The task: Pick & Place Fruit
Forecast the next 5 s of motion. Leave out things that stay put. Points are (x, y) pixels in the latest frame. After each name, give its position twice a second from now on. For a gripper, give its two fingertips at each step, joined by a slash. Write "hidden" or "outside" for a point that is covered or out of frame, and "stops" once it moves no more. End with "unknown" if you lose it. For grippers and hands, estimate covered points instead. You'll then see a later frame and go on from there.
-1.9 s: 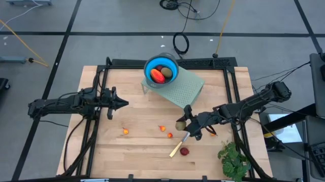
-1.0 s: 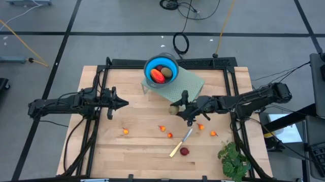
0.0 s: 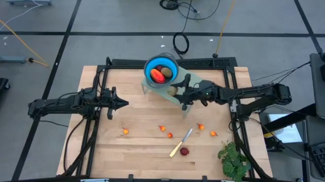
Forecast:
brown kiwi: (172, 90) (173, 78) (174, 77) (178, 79) (184, 82) (186, 84) (180, 76) (176, 68) (168, 67) (163, 66) (161, 67)
robot's right gripper: (169, 93)/(170, 86) (170, 81)/(172, 73) (170, 80)/(173, 72) (174, 79)/(174, 72) (184, 86)/(179, 80) (187, 88)/(181, 82) (177, 80)/(175, 74) (174, 72)/(174, 66) (165, 70)/(166, 64) (159, 69)/(161, 63) (158, 71)/(160, 66)

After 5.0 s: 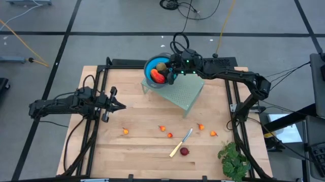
brown kiwi: (161, 67) (162, 69) (163, 70) (163, 70) (163, 70) (164, 71) (164, 71) (164, 72) (167, 76) stops
robot's right gripper: (158, 71)/(160, 66) (160, 73)/(162, 68) (160, 74)/(162, 69) (160, 74)/(162, 69) (160, 74)/(162, 69) (160, 75)/(163, 70) (160, 76)/(163, 70) (161, 76)/(164, 71) (160, 77)/(164, 70) (162, 75)/(165, 67) (168, 82)/(169, 75)

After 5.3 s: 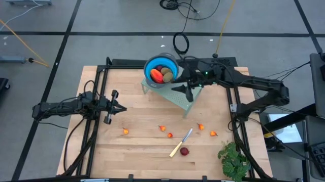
robot's right gripper: (172, 89)/(172, 83) (177, 104)/(177, 101) (182, 117)/(181, 117) (187, 131)/(187, 131) (192, 141)/(192, 141) (190, 150)/(190, 150) (184, 155)/(184, 155) (185, 158)/(185, 158) (188, 156)/(188, 154) (188, 158)/(188, 151) (188, 160)/(189, 149)

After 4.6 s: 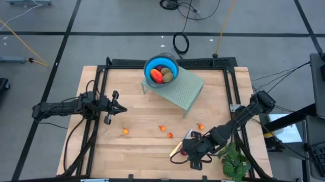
robot's right gripper: (188, 159)/(188, 151) (188, 160)/(189, 149) (187, 160)/(189, 147) (186, 159)/(188, 145) (183, 158)/(186, 144) (182, 158)/(184, 144) (182, 158)/(184, 145) (183, 160)/(185, 147) (181, 159)/(186, 148) (179, 158)/(185, 147) (181, 156)/(186, 147)

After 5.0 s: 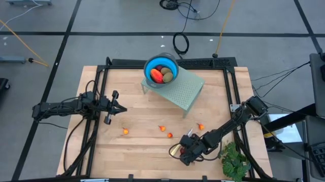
dark red plum: (184, 151) (185, 150) (184, 149) (183, 148) (179, 146) (175, 145) (170, 141) (166, 133) (163, 125) (160, 116) (158, 102)
robot's right gripper: (181, 156)/(186, 147) (182, 154)/(185, 148) (182, 156)/(185, 151) (181, 153)/(184, 148) (178, 151)/(181, 147) (174, 149)/(177, 145) (165, 143)/(166, 137) (163, 139)/(162, 131) (160, 131)/(159, 123) (157, 120)/(156, 111) (155, 106)/(156, 97)

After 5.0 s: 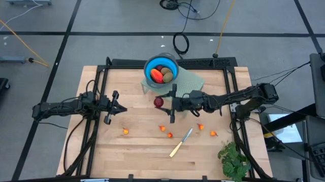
dark red plum: (158, 102) (160, 87) (165, 74) (168, 72) (171, 68) (172, 64) (171, 65) (170, 66) stops
robot's right gripper: (155, 106)/(156, 97) (157, 91)/(159, 83) (161, 78)/(164, 70) (164, 77)/(167, 70) (167, 69)/(170, 63) (168, 66)/(172, 60) (168, 66)/(171, 61) (165, 67)/(169, 62) stops

